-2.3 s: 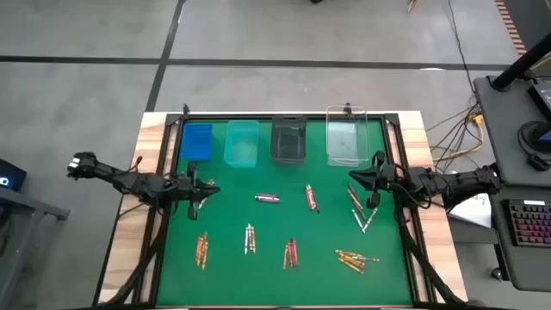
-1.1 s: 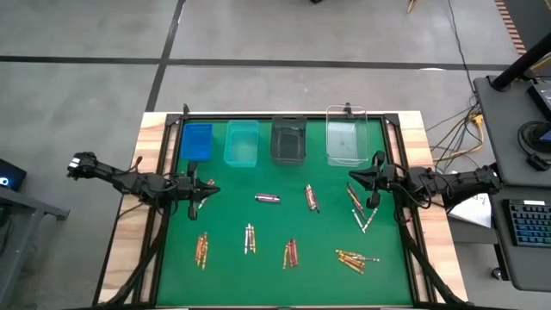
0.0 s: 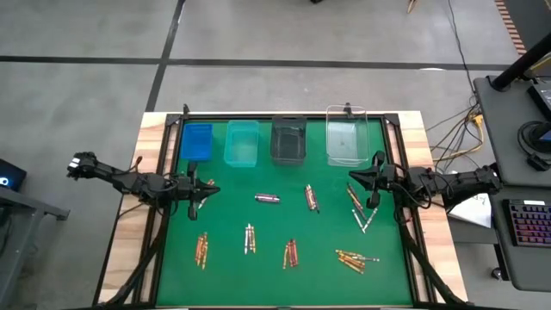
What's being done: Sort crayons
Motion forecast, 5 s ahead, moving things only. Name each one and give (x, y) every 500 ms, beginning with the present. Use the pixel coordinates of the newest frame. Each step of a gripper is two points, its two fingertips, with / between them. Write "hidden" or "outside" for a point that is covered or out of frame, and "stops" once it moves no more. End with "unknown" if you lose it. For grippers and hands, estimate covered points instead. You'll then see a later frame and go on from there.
robot's left gripper: (220, 190)/(220, 190) (220, 190)/(220, 190) (220, 190)/(220, 190) (208, 173)/(208, 173) (219, 178)/(219, 178) (241, 187)/(241, 187) (247, 195)/(247, 195) (243, 189)/(243, 189) (243, 181)/(243, 181) (237, 169)/(237, 169) (234, 166)/(234, 166)
robot's right gripper: (346, 177)/(346, 176) (346, 177)/(346, 176) (346, 177)/(346, 176) (347, 170)/(347, 170) (345, 169)/(345, 169) (358, 189)/(358, 189) (360, 193)/(360, 193) (353, 184)/(353, 184) (344, 184)/(345, 184) (346, 189)/(351, 187) (349, 187)/(355, 184)

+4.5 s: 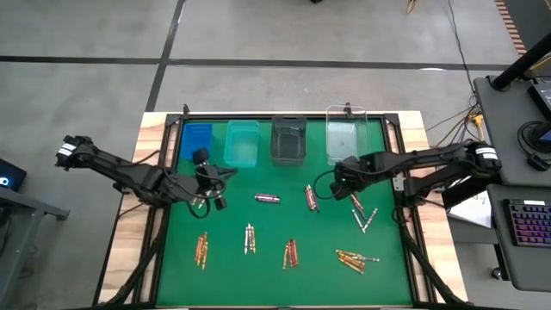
dark purple crayon: (352, 191) (352, 191) (352, 191) (352, 192) hidden hidden hidden hidden hidden (353, 134) (350, 136)
robot's right gripper: (346, 189)/(351, 187) (349, 187)/(355, 184) (348, 187)/(352, 185) (348, 186)/(348, 186) (343, 181)/(343, 181) (317, 162)/(317, 162) (308, 125)/(308, 125) (334, 106)/(334, 106) (348, 120)/(349, 120) (347, 126)/(347, 126) (345, 128)/(345, 127)

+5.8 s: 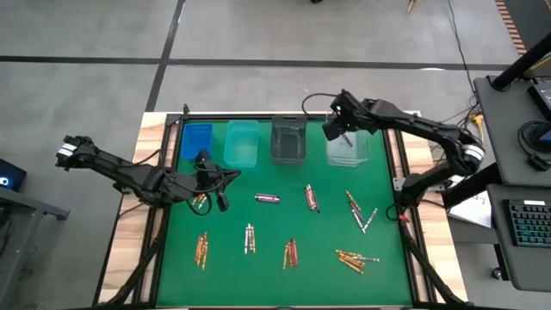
robot's left gripper: (241, 173)/(241, 173) (240, 195)/(240, 195) (204, 196)/(204, 196) (205, 195)/(205, 195) (205, 194)/(208, 196) (207, 195)/(210, 198) (207, 196)/(210, 199) (210, 199)/(211, 200) (216, 202)/(216, 202) (228, 186)/(228, 186) (239, 144)/(239, 144)
robot's right gripper: (337, 125)/(342, 122) (323, 167)/(325, 164) (310, 194)/(311, 190) stops

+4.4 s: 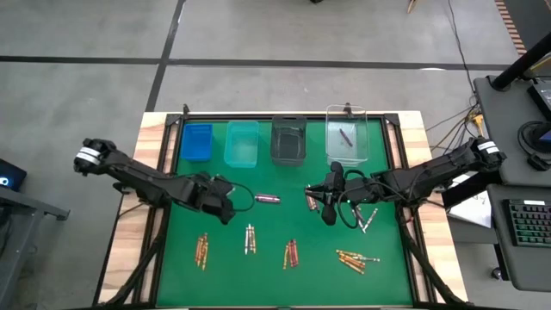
robot's left gripper: (227, 193)/(227, 193) (236, 151)/(236, 151) (236, 135)/(236, 135) (236, 136)/(237, 137) (238, 136)/(239, 137) (243, 159)/(244, 161) (247, 193)/(247, 195) (247, 206)/(247, 208) (214, 197)/(216, 199) (215, 197)/(215, 198) (210, 190)/(211, 192)

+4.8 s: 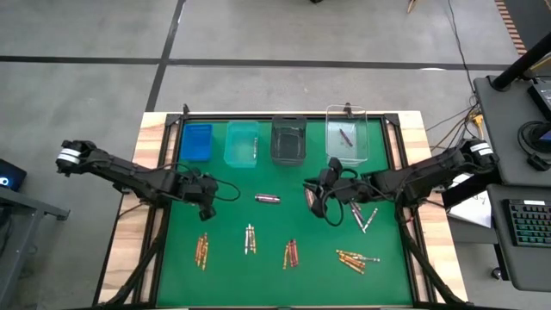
yellow-orange crayon: hidden hidden hidden hidden hidden (208, 191) (210, 191) (214, 192) (224, 188) (244, 181) (257, 181)
robot's left gripper: (213, 195)/(213, 196) (209, 189)/(211, 191) (209, 189)/(211, 192) (210, 191)/(211, 193) (210, 193)/(212, 196) (206, 191)/(208, 194) (211, 194)/(213, 196) (212, 195)/(212, 196) (221, 191)/(221, 191) (248, 180)/(248, 180) (260, 184)/(260, 184)
robot's right gripper: (303, 184)/(304, 182) (303, 184)/(304, 181) (303, 184)/(304, 181) (303, 184)/(304, 181) (303, 184)/(304, 181) (303, 184)/(304, 181) (303, 184)/(304, 181) (303, 184)/(304, 181) (303, 184)/(304, 181) (280, 191)/(280, 188) (271, 182)/(271, 179)

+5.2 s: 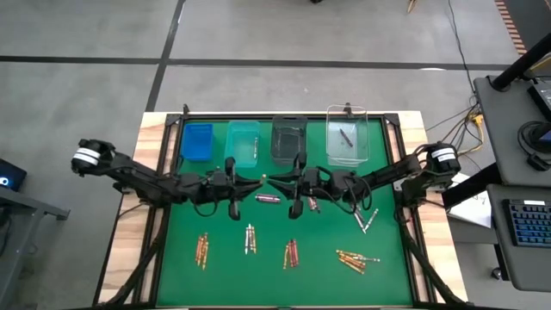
yellow-orange crayon: (261, 182) (263, 182) (264, 177) hidden hidden hidden hidden hidden hidden (288, 131) (288, 131)
robot's left gripper: (262, 183)/(262, 183) (263, 184)/(263, 184) (259, 177)/(259, 182) (244, 162)/(246, 168) (233, 157)/(235, 164) (225, 145)/(229, 150) (224, 130)/(227, 133) (227, 121)/(230, 124) (224, 110)/(226, 113) (223, 112)/(225, 115) (217, 148)/(219, 150)
robot's right gripper: (268, 181)/(268, 178) (259, 182)/(261, 174) (262, 172)/(262, 171) (280, 132)/(281, 132) (286, 129)/(287, 128) (282, 128)/(285, 125) (285, 125)/(289, 121) (297, 134)/(299, 130) (303, 108)/(304, 106) (301, 105)/(303, 103) (301, 122)/(302, 120)

